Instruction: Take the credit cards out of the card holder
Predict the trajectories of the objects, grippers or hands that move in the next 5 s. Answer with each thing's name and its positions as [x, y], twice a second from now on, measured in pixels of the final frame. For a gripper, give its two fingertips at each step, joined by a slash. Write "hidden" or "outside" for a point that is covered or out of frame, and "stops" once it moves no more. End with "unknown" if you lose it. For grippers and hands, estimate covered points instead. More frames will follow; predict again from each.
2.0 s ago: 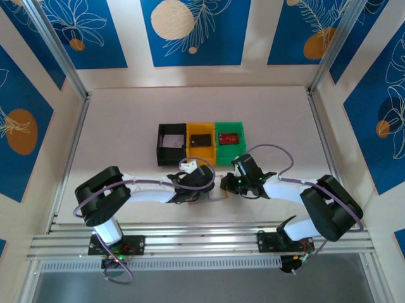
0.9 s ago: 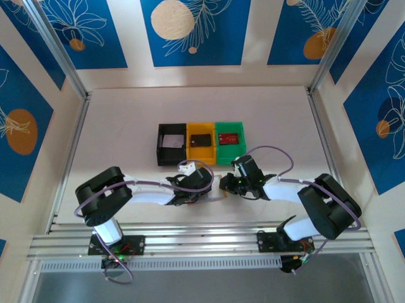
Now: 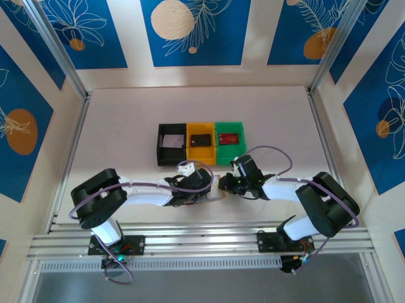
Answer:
brown card holder: [203, 189] [202, 189] [202, 189] [201, 189] [202, 190] [205, 191] [207, 191] [209, 191] stops
pale pink credit card: [213, 187] [212, 187] [211, 187] [211, 187] [212, 187] [214, 189] [216, 188] [218, 188] stops
robot's left gripper: [205, 186]/[208, 184] [206, 186]/[209, 184] [207, 184]/[207, 184] [205, 183]/[205, 183] [203, 183]/[203, 183] [207, 185]/[208, 185] [211, 187]/[211, 187] [209, 188]/[209, 188] [208, 187]/[208, 187] [216, 183]/[216, 183] [215, 188]/[216, 188]
robot's right gripper: [221, 184]/[222, 184] [220, 184]/[221, 184] [220, 184]/[221, 184] [219, 184]/[220, 184] [219, 185]/[220, 185] [221, 188]/[221, 188] [219, 186]/[219, 187] [221, 184]/[221, 185] [227, 186]/[227, 186] [236, 180]/[237, 180] [231, 187]/[232, 188]

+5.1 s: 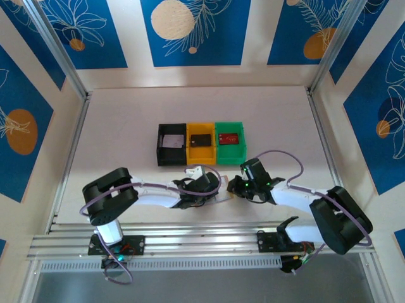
brown card holder: [211, 191] [209, 190] [209, 190] [207, 190] [205, 190] [203, 190] [202, 191] [201, 191] [200, 190] [198, 189] [196, 190]
pale pink credit card: [220, 189] [218, 187] [217, 187] [216, 188] [214, 189] [213, 190] [212, 190] [211, 190] [209, 189] [208, 189] [206, 189]
robot's left gripper: [215, 188]/[216, 188] [213, 188]/[215, 187] [211, 188]/[214, 186] [210, 187]/[213, 186] [208, 187]/[211, 186] [207, 188]/[211, 186] [203, 189]/[207, 187] [204, 188]/[208, 187] [203, 187]/[206, 186] [202, 187]/[203, 186] [201, 186]/[201, 186]
robot's right gripper: [230, 186]/[232, 187] [228, 185]/[229, 185] [226, 184]/[227, 185] [224, 185]/[226, 186] [223, 188]/[224, 188] [222, 190]/[223, 190] [222, 190]/[223, 190] [220, 190]/[221, 190] [218, 189]/[218, 190] stops

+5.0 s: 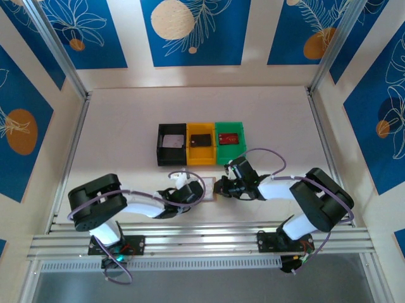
pale pink credit card: [206, 189] [204, 189] [202, 189] [199, 189] [197, 189] [194, 189] [192, 190] [190, 190] [192, 191] [201, 196] [209, 195]
robot's left gripper: [201, 186]/[201, 186] [199, 186]/[199, 186] [198, 185]/[198, 185] [196, 185]/[196, 185] [193, 185]/[193, 185] [191, 185]/[191, 185] [187, 183]/[187, 183] [185, 182]/[185, 182] [189, 185]/[189, 185] [198, 189]/[198, 189] [205, 188]/[205, 188]
robot's right gripper: [215, 188]/[216, 189] [213, 188]/[214, 189] [212, 189]/[212, 189] [210, 189]/[210, 189] [209, 189]/[210, 189] [208, 189]/[209, 189] [208, 189]/[209, 189] [214, 192]/[214, 192] [218, 180]/[225, 183] [220, 192]/[226, 193] [216, 196]/[221, 195]

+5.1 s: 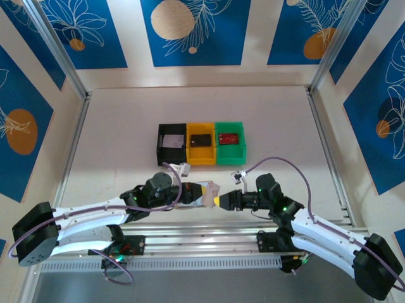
pale pink credit card: [211, 194] [213, 194] [215, 193] [219, 188] [223, 184] [225, 181] [225, 179] [226, 178] [224, 179] [201, 169] [181, 159]
robot's left gripper: [206, 187]/[206, 187] [209, 188]/[209, 188] [208, 189]/[208, 189] [207, 190]/[207, 190] [200, 200]/[206, 200] [217, 197]/[223, 197] [221, 187]/[224, 187] [221, 184]/[222, 184] [221, 184]/[221, 184] [199, 170]/[199, 170] [173, 167]/[173, 167]
robot's right gripper: [215, 196]/[220, 195] [216, 193]/[218, 193] [219, 192]/[219, 192] [222, 192]/[222, 192] [229, 184]/[229, 184] [231, 179]/[231, 179] [231, 180]/[231, 180] [232, 179]/[232, 179] [232, 179]/[232, 179] [235, 178]/[239, 182] [238, 166]/[253, 168]

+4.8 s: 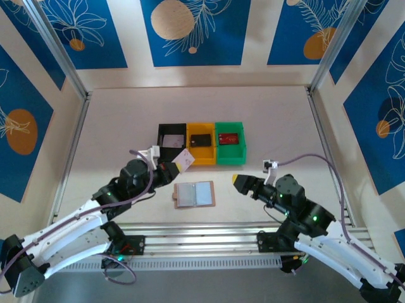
pale pink credit card: [183, 161] [179, 157] [175, 153] [171, 148] [172, 142] [173, 139] [173, 140] [173, 139] [172, 140] stops
robot's left gripper: [179, 165]/[179, 165] [173, 163]/[173, 163] [171, 156]/[171, 156] [169, 149]/[170, 149] [172, 139]/[172, 139] [173, 138]/[173, 138] [176, 140]/[176, 140] [173, 139]/[174, 139] [170, 139]/[173, 139] [165, 136]/[171, 135] [155, 130]/[164, 127]
robot's right gripper: [237, 173]/[247, 176] [245, 166]/[263, 167] [253, 170]/[274, 169] [251, 173]/[273, 170] [251, 173]/[273, 170] stops

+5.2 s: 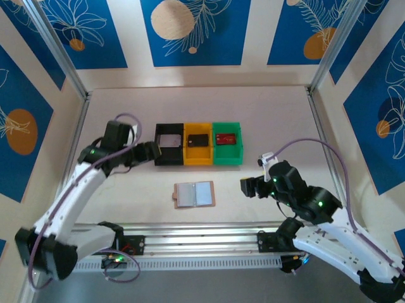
robot's left gripper: [145, 156]/[157, 151] [117, 172]/[140, 166] [104, 174]/[129, 167] stops
robot's right gripper: [246, 176]/[267, 172] [215, 185]/[237, 178] [193, 193]/[214, 187] [182, 194]/[200, 189] [182, 194]/[197, 190] [190, 189]/[200, 187] [179, 195]/[193, 191] [182, 196]/[194, 193] [190, 193]/[195, 192] [204, 188]/[211, 189] [193, 187]/[205, 187]

